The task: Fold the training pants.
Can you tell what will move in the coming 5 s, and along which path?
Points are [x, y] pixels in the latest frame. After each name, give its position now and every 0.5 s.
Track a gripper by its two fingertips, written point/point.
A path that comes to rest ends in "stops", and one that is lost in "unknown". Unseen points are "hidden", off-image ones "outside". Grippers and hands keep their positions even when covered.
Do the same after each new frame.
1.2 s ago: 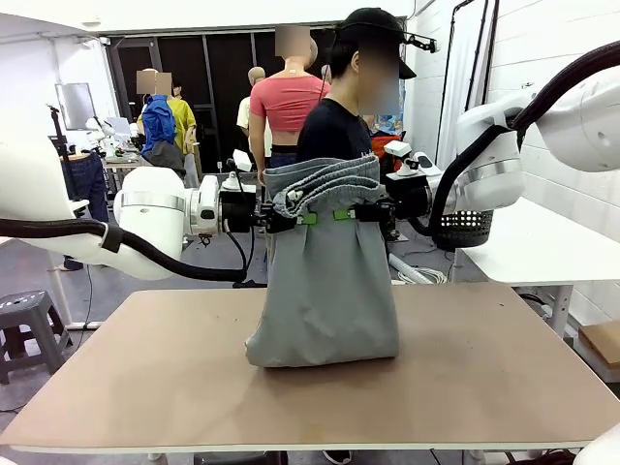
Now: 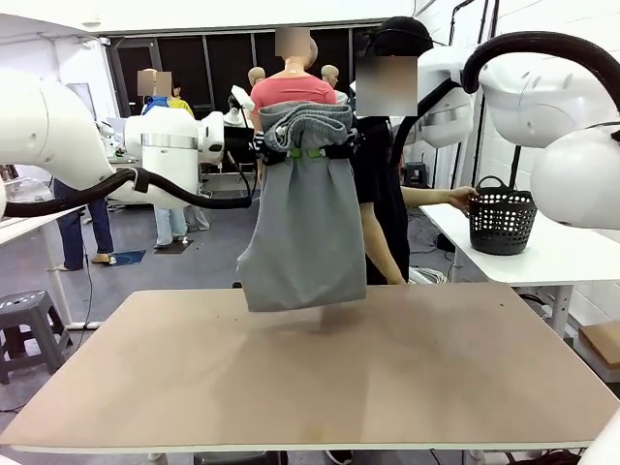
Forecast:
gray training pants: [304, 209] [305, 229] [306, 248] [309, 276] [311, 289] [312, 294] [304, 308] [306, 310] [306, 314] stops
robot's left gripper: [303, 150]/[302, 148] [304, 174]/[303, 173] [304, 201]/[303, 199] [305, 251]/[305, 250] [305, 262]/[305, 261] [305, 276]/[305, 275] [292, 290]/[292, 290] [298, 287]/[298, 286] [299, 291]/[299, 291] [300, 291]/[299, 292] [299, 297]/[298, 298]
robot's right gripper: [307, 151]/[307, 153] [308, 180]/[308, 182] [311, 207]/[312, 208] [324, 251]/[325, 251] [323, 257]/[324, 257] [325, 275]/[326, 274] [314, 292]/[314, 292] [316, 289]/[316, 289] [316, 289]/[317, 288] [316, 290]/[316, 288] [313, 293]/[313, 291]

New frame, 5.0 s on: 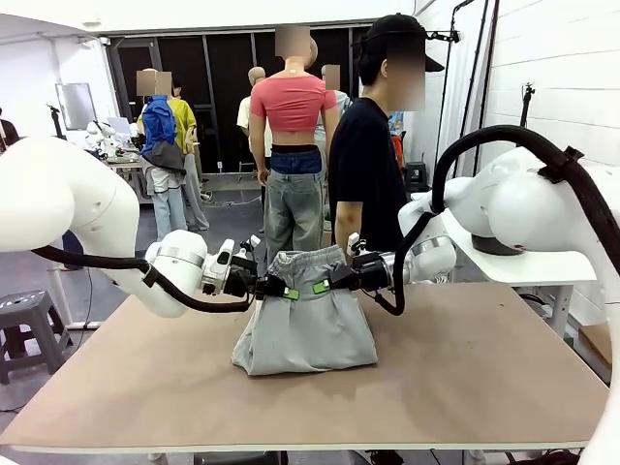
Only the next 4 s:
gray training pants: [305, 317] [305, 321] [305, 325] [305, 327] stops
robot's left gripper: [299, 297]/[298, 298] [298, 304]/[297, 305] [298, 304]/[297, 305] [297, 309]/[297, 310] [289, 313]/[286, 317] [280, 301]/[270, 312] [267, 284]/[253, 299] stops
robot's right gripper: [313, 293]/[313, 291] [314, 300]/[314, 298] [314, 302]/[314, 299] [314, 306]/[313, 304] [326, 311]/[323, 301] [339, 308]/[330, 290] [354, 293]/[341, 276] stops

